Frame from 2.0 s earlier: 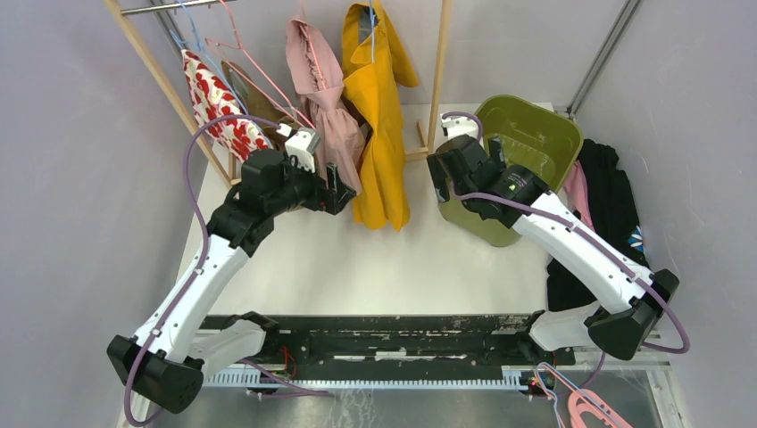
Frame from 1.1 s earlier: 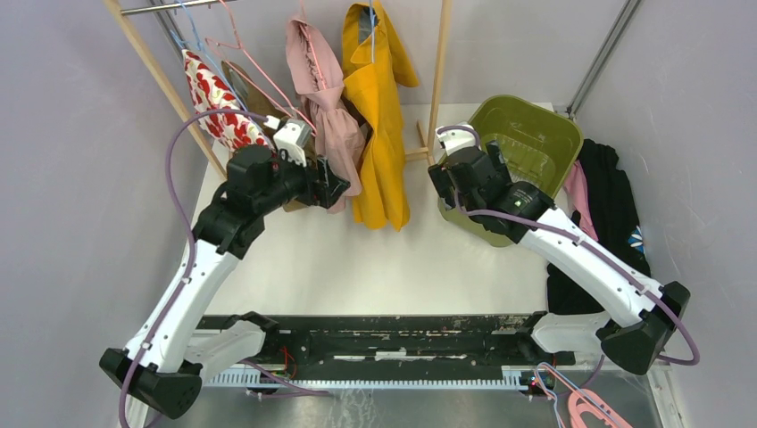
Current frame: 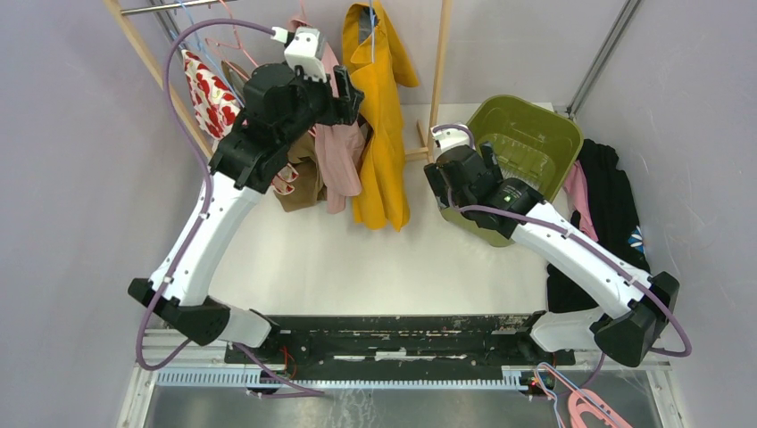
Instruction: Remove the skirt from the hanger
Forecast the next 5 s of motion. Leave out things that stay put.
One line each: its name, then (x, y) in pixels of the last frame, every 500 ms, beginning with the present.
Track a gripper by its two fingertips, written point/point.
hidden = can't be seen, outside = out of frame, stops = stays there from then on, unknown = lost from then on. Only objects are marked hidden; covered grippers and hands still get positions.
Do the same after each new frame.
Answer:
yellow pleated skirt: (378, 118) (378, 118) (378, 118) (379, 117) (382, 112) (389, 102) (388, 97) (381, 94) (373, 94) (360, 142) (350, 194)
light blue wire hanger: (373, 41) (373, 41) (373, 41) (373, 40) (375, 34) (382, 27) (379, 23) (368, 22) (358, 30) (349, 77) (362, 126)
robot's left gripper: (332, 89)/(361, 93) (345, 64)/(376, 67) (357, 48)/(389, 51) (356, 55)/(388, 58) (375, 53)/(375, 53) (374, 47)/(374, 47) (366, 45)/(366, 45) (365, 40)/(365, 40) (358, 40)/(358, 40) (344, 108)/(344, 108) (347, 155)/(347, 155)
robot's right gripper: (447, 187)/(482, 174) (446, 184)/(481, 171) (443, 179)/(479, 165) (443, 179)/(479, 166) (448, 182)/(484, 169) (452, 192)/(487, 179) (453, 194)/(487, 182) (453, 197)/(486, 184) (449, 201)/(481, 188) (444, 194)/(477, 179) (414, 156)/(447, 138)

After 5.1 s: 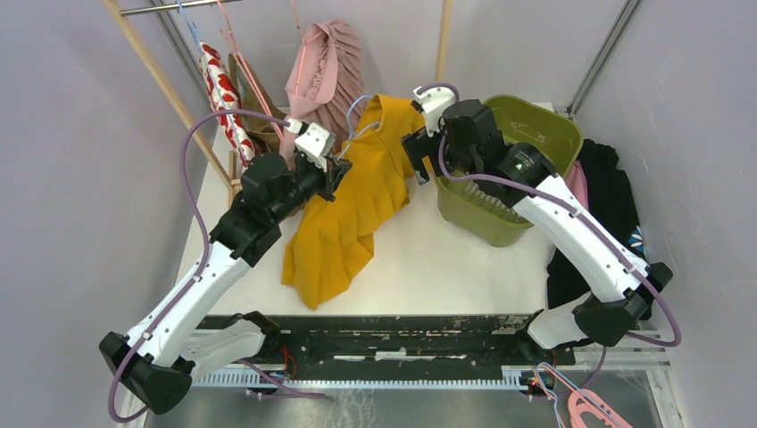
yellow pleated skirt: (349, 201) (346, 230) (341, 234) (343, 239) (344, 238) (351, 229) (354, 223) (357, 211) (367, 191) (370, 200) (368, 240)
light blue wire hanger: (364, 132) (371, 165) (370, 167) (371, 171) (371, 168) (367, 153) (371, 124) (380, 85) (386, 47) (371, 38) (307, 58)
pink ruffled skirt: (323, 100) (327, 105) (325, 106) (326, 106) (326, 106) (326, 106) (325, 105) (322, 105) (320, 106) (324, 109) (332, 118)
robot's left gripper: (351, 162)/(351, 162) (353, 196)/(353, 196) (352, 196)/(352, 196) (352, 199)/(352, 199) (349, 198)/(349, 198) (348, 193)/(348, 193) (344, 177)/(344, 177) (374, 120)/(374, 120) (382, 72)/(382, 72) (387, 56)/(387, 56) (313, 52)/(313, 52)
robot's right gripper: (412, 162)/(443, 142) (423, 180)/(448, 149) (399, 185)/(418, 159) (386, 158)/(407, 140) (401, 152)/(404, 150) (434, 135)/(434, 135) (429, 144)/(429, 144) (390, 201)/(390, 201) (391, 208)/(391, 208) (407, 212)/(407, 212) (423, 262)/(423, 262)

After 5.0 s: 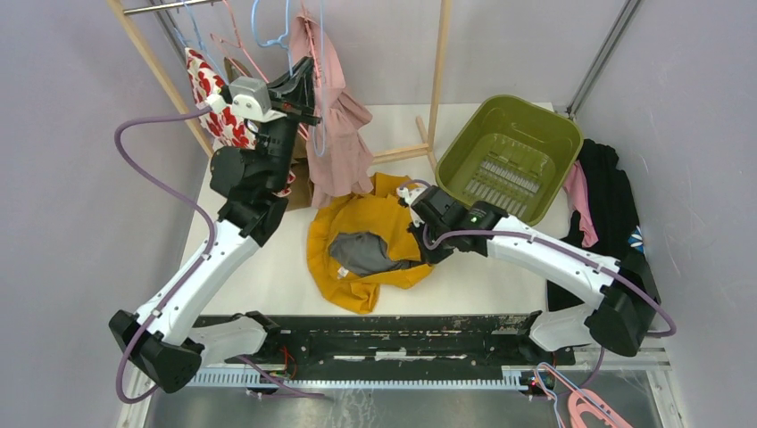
yellow pleated skirt: (368, 242) (417, 225) (492, 175) (509, 140) (506, 150) (505, 161) (502, 170) stops
light blue wire hanger: (303, 59) (333, 93) (338, 135) (340, 153) (345, 159) (347, 161) (351, 136) (358, 78) (376, 44) (379, 35) (376, 38)
robot's left gripper: (312, 57)/(312, 57) (339, 108)/(339, 108) (333, 152)/(333, 152) (335, 167)/(335, 167) (340, 167)/(340, 167) (343, 169)/(343, 169) (349, 150)/(349, 150) (355, 90)/(355, 90) (380, 48)/(380, 48) (385, 48)/(385, 48) (381, 43)/(381, 43)
robot's right gripper: (423, 259)/(423, 259) (451, 139)/(451, 139) outside outside outside (530, 118)/(530, 118) (499, 175)/(499, 175) (493, 120)/(514, 128) (492, 95)/(522, 107) (483, 100)/(518, 112) (479, 107)/(515, 117)

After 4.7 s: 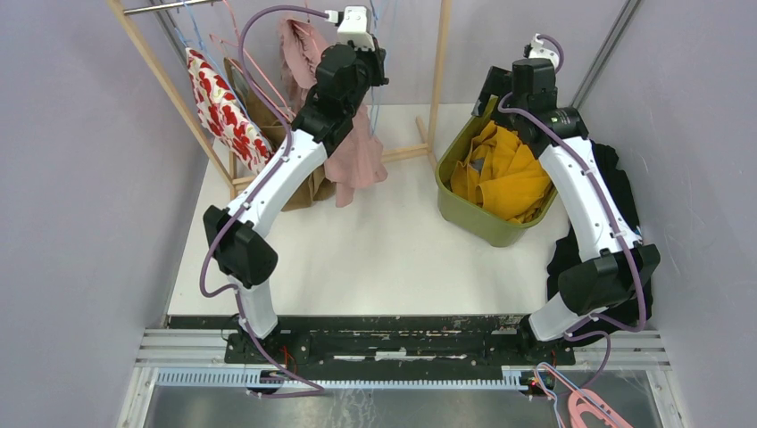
light blue wire hanger: (374, 38) (377, 38) (383, 36) (389, 34) (388, 36) (393, 40) (376, 42) (376, 46) (381, 51) (386, 53) (389, 52)
pink ruffled skirt: (337, 116) (336, 114) (336, 114) (337, 115) (338, 116) (338, 116) (338, 116) (338, 116) (337, 114) (332, 97) (330, 84)
pink wire hanger: (310, 53) (308, 53) (307, 53) (310, 53) (311, 53) (311, 53) (311, 53) (311, 53) (311, 52) (314, 35) (315, 24)
robot's left gripper: (383, 50)/(383, 50) (382, 47)/(382, 47) (386, 43)/(386, 43) (397, 52)/(397, 52) (392, 71)/(413, 74) (367, 53)/(401, 62) (346, 66)/(383, 79) (310, 65)/(347, 67) (315, 62)/(338, 62) (308, 65)/(308, 65) (313, 60)/(313, 60)
robot's right gripper: (480, 105)/(515, 116) (480, 107)/(515, 118) (482, 109)/(518, 119) (482, 111)/(518, 121) (482, 113)/(518, 123) (483, 116)/(519, 125) (480, 124)/(518, 130) (475, 134)/(513, 138) (472, 141)/(509, 145) (472, 143)/(509, 147) (471, 147)/(507, 151)

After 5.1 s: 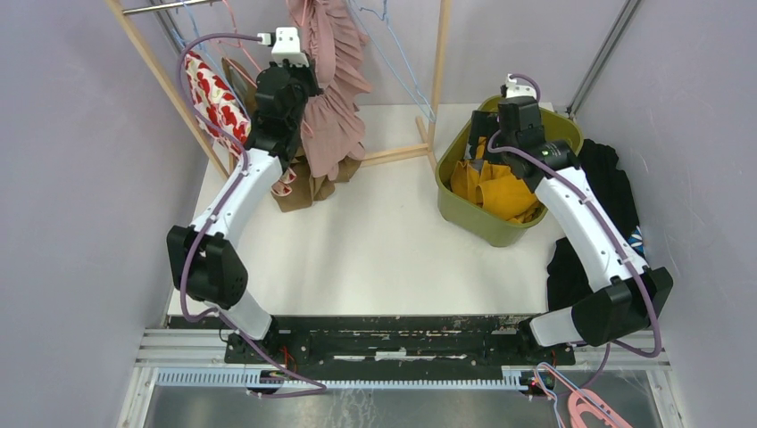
light blue wire hanger: (392, 51) (385, 50) (381, 51) (374, 51) (372, 50) (380, 49) (380, 48) (380, 50) (376, 50) (380, 52) (385, 52)
pink ruffled skirt: (330, 83) (320, 81) (326, 118) (335, 172) (338, 235) (343, 252) stops
pink wire hanger: (315, 24) (303, 29) (314, 68) (333, 120) (350, 182) (357, 200) (356, 201) (352, 203) (354, 201) (355, 195) (351, 188)
robot's left gripper: (311, 58)/(311, 58) (299, 42)/(299, 42) (315, 99)/(315, 99) (325, 156)/(325, 156) (336, 217)/(336, 217) (344, 225)/(344, 225) (341, 225)/(341, 225) (338, 228)/(338, 228) (337, 228)/(337, 228) (338, 226)/(338, 226) (329, 226)/(329, 226)
robot's right gripper: (470, 148)/(507, 151) (466, 150)/(502, 153) (473, 157)/(505, 157) (460, 166)/(499, 159) (406, 186)/(440, 171) (381, 191)/(393, 185) (401, 182)/(401, 182) (385, 185)/(400, 178) (387, 184)/(389, 183) (419, 157)/(419, 157) (405, 158)/(406, 158)

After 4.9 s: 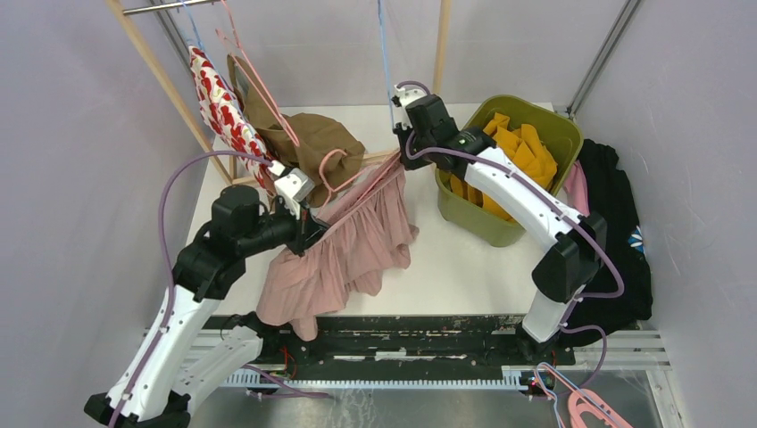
pink ruffled skirt: (343, 248) (339, 252) (344, 217) (342, 199) (386, 235) (417, 173) (501, 137) (507, 158) (505, 164) (502, 172) (500, 175)
pink wire hanger: (351, 190) (347, 174) (343, 128) (353, 128) (363, 147) (345, 175) (345, 183) (344, 183) (329, 174) (315, 135) (324, 87)
robot's left gripper: (331, 228)/(331, 228) (323, 209)/(323, 209) (330, 149)/(330, 149) (350, 150)/(350, 150) (355, 189)/(355, 189) (356, 193)/(356, 193) (343, 217)/(343, 217) (342, 217)/(342, 217) (330, 219)/(330, 219) (316, 172)/(316, 172) (335, 121)/(335, 121)
robot's right gripper: (405, 157)/(405, 157) (401, 170)/(401, 170) (406, 160)/(406, 160) (400, 141)/(400, 141) (388, 154)/(388, 154) (440, 89)/(440, 89) outside (525, 80)/(525, 80) (465, 193)/(465, 193) (458, 139)/(474, 147) (468, 121)/(488, 127)

